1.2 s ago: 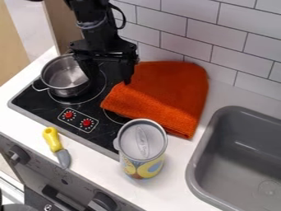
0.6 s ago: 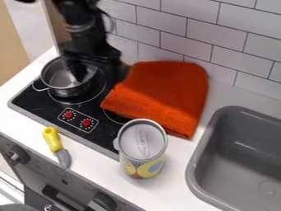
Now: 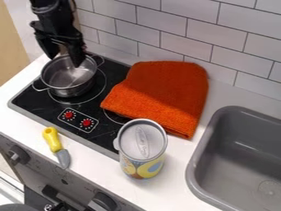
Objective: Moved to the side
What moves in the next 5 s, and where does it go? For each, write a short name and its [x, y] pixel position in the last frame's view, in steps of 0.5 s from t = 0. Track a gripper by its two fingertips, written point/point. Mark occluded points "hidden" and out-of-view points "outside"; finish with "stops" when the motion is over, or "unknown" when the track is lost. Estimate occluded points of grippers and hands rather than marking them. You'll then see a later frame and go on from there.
steel pot: [69, 75] [69, 75] [69, 75] [71, 76] [73, 75] [58, 73] [35, 81] [19, 91] [13, 95] [22, 90] [25, 91]
black robot gripper: [52, 59]/[77, 67] [42, 55]/[65, 61] [43, 63]/[64, 69] [49, 71]/[61, 74] [52, 74]/[56, 76] [35, 72]/[39, 74] [12, 83]/[16, 85] [1, 93]/[3, 96] [0, 97]/[0, 99] [0, 92]/[3, 94] [0, 90]/[4, 93]

